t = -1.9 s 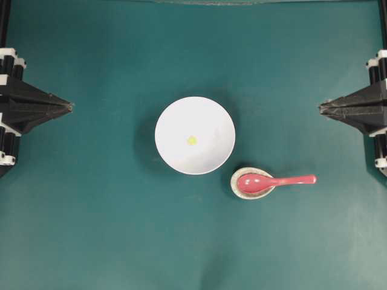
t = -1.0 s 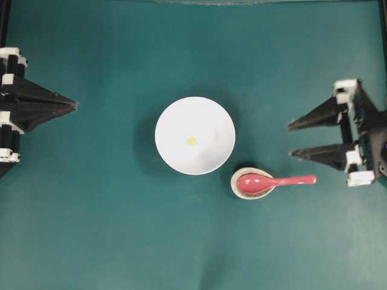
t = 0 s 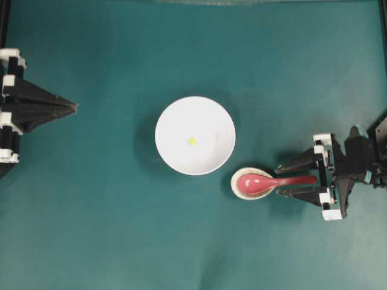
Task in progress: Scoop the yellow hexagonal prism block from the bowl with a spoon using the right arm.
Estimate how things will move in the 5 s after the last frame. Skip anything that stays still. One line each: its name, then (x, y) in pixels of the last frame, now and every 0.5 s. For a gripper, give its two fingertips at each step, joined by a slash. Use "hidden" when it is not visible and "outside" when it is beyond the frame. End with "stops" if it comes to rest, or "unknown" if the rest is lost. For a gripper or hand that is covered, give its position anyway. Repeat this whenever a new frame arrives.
red soup spoon: (272, 182) (272, 182) (272, 182) (272, 182) (272, 182) (272, 182) (266, 175) (255, 163) (243, 150) (228, 137) (222, 135)
robot's right gripper: (284, 198)/(281, 163) (287, 199)/(284, 164) (287, 199)/(284, 167) (286, 198)/(284, 168) (286, 197)/(284, 169) (286, 195)/(284, 169) (286, 193)/(284, 172) (281, 188)/(279, 166) (257, 156)/(259, 136) (237, 143)/(241, 123) (230, 142)/(233, 122)

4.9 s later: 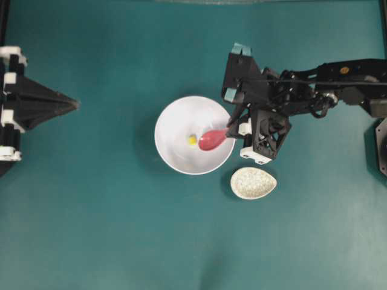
red soup spoon: (223, 135) (222, 138) (211, 133) (201, 128) (193, 124) (190, 124) (189, 124) (195, 120) (204, 113) (210, 109) (210, 109)
yellow hexagonal prism block: (192, 141) (192, 141) (182, 137) (173, 134) (166, 131) (163, 132) (163, 133) (169, 128) (177, 120) (195, 144) (152, 95)
robot's right gripper: (230, 142)/(233, 121) (228, 143)/(231, 124) (219, 141)/(223, 121) (206, 133)/(210, 114) (199, 129)/(203, 109) (195, 127)/(201, 108) (190, 129)/(196, 111) (200, 124)/(207, 107) (216, 116)/(223, 100) (225, 109)/(229, 99) (225, 109)/(230, 98)

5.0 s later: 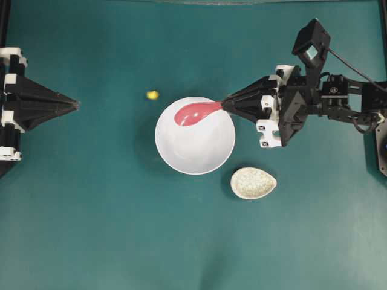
red soup spoon: (210, 109) (211, 110) (236, 144) (259, 169) (266, 176) (271, 175) (274, 176) (273, 178) (271, 181) stops
yellow hexagonal prism block: (152, 95) (136, 85) (133, 83) stops
robot's right gripper: (225, 109)/(230, 98) (225, 109)/(230, 99) (251, 142)/(253, 130) (274, 172)/(275, 160) (277, 177)/(280, 166) (277, 179)/(281, 161) (282, 184)/(285, 156) (284, 188)/(285, 157) (252, 146)/(255, 112) (184, 118)/(188, 83) (136, 95)/(141, 62)

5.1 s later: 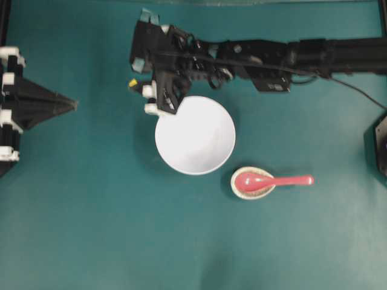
yellow hexagonal prism block: (133, 83) hidden (133, 83) (133, 83) (125, 90) (149, 100) (188, 110) (197, 115) (193, 120) (193, 152) (194, 150)
robot's right gripper: (131, 91)/(137, 58) (128, 89)/(134, 59) (128, 93)/(137, 67) (128, 92)/(137, 69) (125, 97)/(131, 78) (136, 109)/(141, 87) (190, 124)/(195, 102) (195, 135)/(202, 101) (228, 156)/(233, 123) (281, 174)/(281, 141) (292, 170)/(290, 138)

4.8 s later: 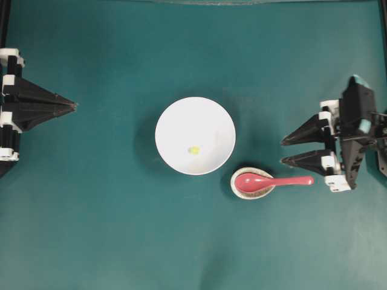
red soup spoon: (270, 182) (270, 182) (270, 182) (270, 182) (270, 181) (269, 181) (265, 175) (256, 161) (246, 147) (242, 134) (238, 128)
robot's left gripper: (74, 105)/(73, 111) (75, 107)/(75, 113) (76, 107)/(76, 113) (77, 107)/(77, 113) (78, 108)/(78, 114) (78, 108)/(78, 114) (78, 108)/(78, 114) (78, 108)/(77, 113) (77, 99)/(77, 105) stops
robot's right gripper: (287, 169)/(286, 137) (292, 186)/(287, 153) (287, 193)/(283, 161) (288, 199)/(284, 166) (287, 198)/(284, 168) (286, 190)/(284, 170) (286, 190)/(284, 169) (286, 181)/(285, 160) (266, 162)/(266, 141) (258, 135)/(261, 114) (253, 137)/(254, 116)

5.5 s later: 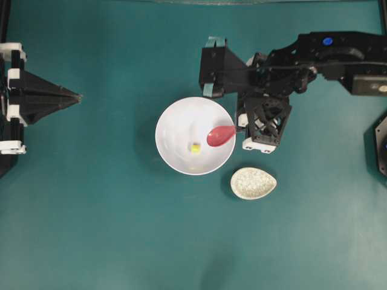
red soup spoon: (232, 132) (228, 140) (222, 142) (212, 143) (207, 141) (202, 140) (200, 138) (225, 134) (228, 129) (229, 132) (230, 133)
yellow hexagonal prism block: (195, 148) (195, 148) (193, 147) (186, 146) hidden hidden hidden (184, 135) stops
robot's right gripper: (242, 135)/(243, 115) (237, 143)/(238, 122) (231, 144)/(232, 124) (222, 148)/(223, 128) (213, 147)/(214, 127) (204, 145)/(206, 125) (209, 142)/(212, 122) (233, 137)/(238, 118) (237, 133)/(242, 114) (237, 134)/(243, 115) (240, 137)/(246, 119)

